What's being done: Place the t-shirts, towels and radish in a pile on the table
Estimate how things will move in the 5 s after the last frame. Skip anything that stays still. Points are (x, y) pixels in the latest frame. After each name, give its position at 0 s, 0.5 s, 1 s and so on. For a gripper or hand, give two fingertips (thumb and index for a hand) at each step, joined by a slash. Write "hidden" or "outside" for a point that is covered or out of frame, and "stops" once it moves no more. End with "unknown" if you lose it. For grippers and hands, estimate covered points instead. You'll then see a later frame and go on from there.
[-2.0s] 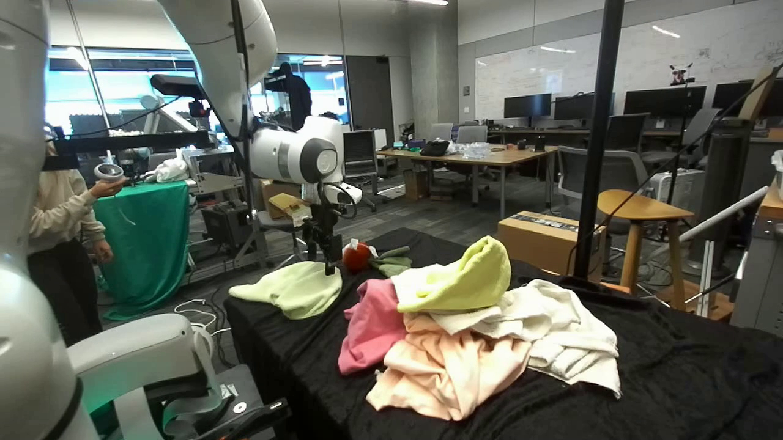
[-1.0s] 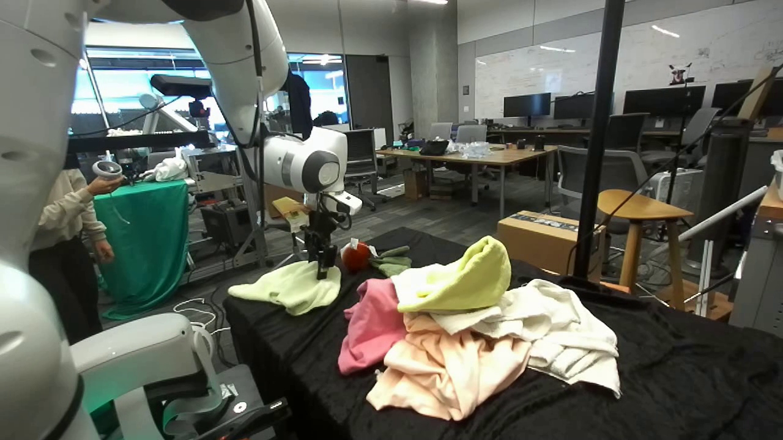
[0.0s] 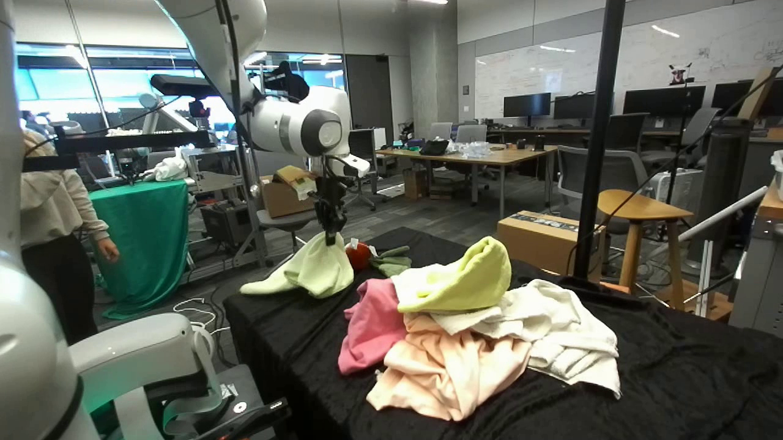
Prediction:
pale green towel: (311, 268) (343, 242) (396, 222) (406, 241) (415, 259) (422, 274) stops
human hand on the left: (34, 134)/(45, 132) (44, 129)/(57, 127) (44, 132)/(57, 131) (61, 132)/(74, 131) (77, 132)/(91, 132) (94, 134)/(107, 134) (110, 144)/(124, 143) (126, 153)/(140, 152) (132, 161)/(145, 159) (134, 168)/(148, 165) (135, 172)/(149, 170)
human hand on the right: (119, 254)/(114, 263) (116, 254)/(111, 263) (117, 255)/(114, 265) (116, 257)/(111, 266) (114, 258)/(109, 267) (112, 259)/(106, 267) (108, 258)/(102, 266) (104, 257)/(99, 265) (99, 257)/(94, 266) stops
gripper: (331, 244)/(329, 242) (353, 212)/(352, 211) (397, 185)/(395, 185) (428, 200)/(427, 200) (421, 215)/(415, 213) (404, 186)/(391, 189) (369, 197)/(353, 201) (345, 216)/(329, 216) (334, 231)/(318, 226) (337, 242)/(321, 235) (352, 246)/(336, 239)

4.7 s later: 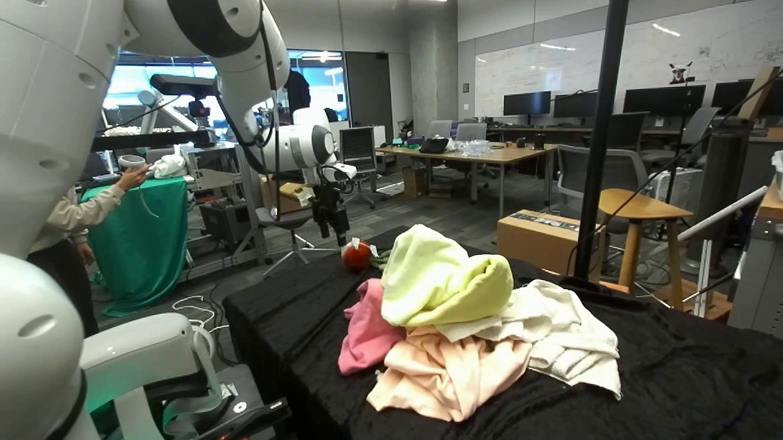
pale green towel: (422, 274) (422, 274) (422, 274) (422, 274) (422, 274) (422, 274) (422, 274) (422, 274) (427, 285) (425, 293) (421, 301)
red plush radish with green leaves: (371, 258) (375, 259) (379, 260) (381, 260) (383, 260) (386, 257) (395, 249) (417, 242) (464, 247) (469, 249) (458, 250)
yellow-green towel: (470, 293) (470, 293) (470, 293) (470, 293) (470, 293) (470, 293) (470, 293) (470, 294) (476, 306) (477, 311) (477, 314)
human hand on the left: (135, 170)/(149, 167) (135, 173)/(149, 171) (135, 177)/(148, 175) (132, 176)/(146, 175) (130, 174)/(144, 174) (128, 167)/(144, 167) (123, 166)/(139, 166) (113, 172)/(131, 173) (81, 165)/(100, 165) (63, 169)/(84, 169) (49, 176)/(72, 177)
human hand on the right: (93, 257)/(88, 266) (93, 257)/(88, 266) (93, 257)/(88, 266) (96, 256)/(90, 266) (99, 255)/(93, 265) (104, 255)/(98, 265) (108, 254)/(102, 263) (109, 256)/(103, 264) (111, 260)/(106, 270) (114, 262)/(109, 271) (118, 263)/(112, 271)
gripper: (343, 244)/(327, 237) (354, 246)/(339, 240) (365, 251)/(349, 245) (372, 257)/(360, 253) (370, 257)/(366, 256) (372, 254)/(369, 253) (384, 245)/(380, 245) (416, 239)/(412, 239) (462, 243)/(458, 243) (479, 236)/(475, 235) (447, 245)/(443, 245)

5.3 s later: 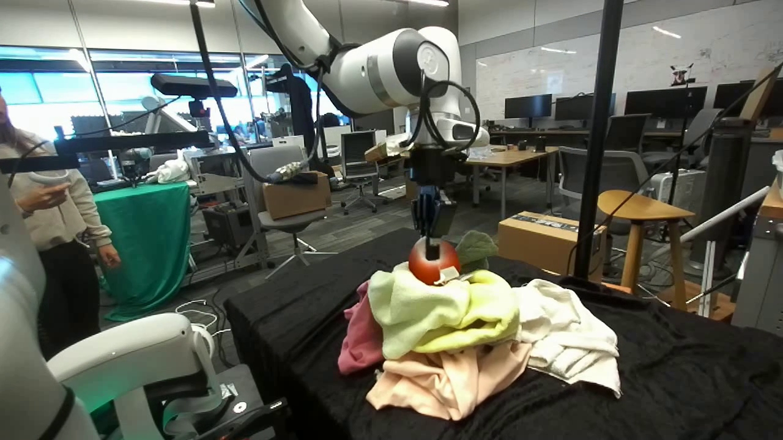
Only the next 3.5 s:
red plush radish with green leaves: (448, 258) (454, 278) (450, 290) (449, 284) stops
human hand on the left: (50, 187)/(70, 186) (52, 208)/(71, 206) (50, 205)/(70, 205) outside outside outside outside outside
gripper: (434, 259)/(430, 257) (440, 285)/(436, 282) (436, 302)/(433, 297) (435, 300)/(429, 291) (424, 270)/(404, 254) (374, 211)/(345, 202) (320, 154)/(288, 155) (327, 140)/(295, 142)

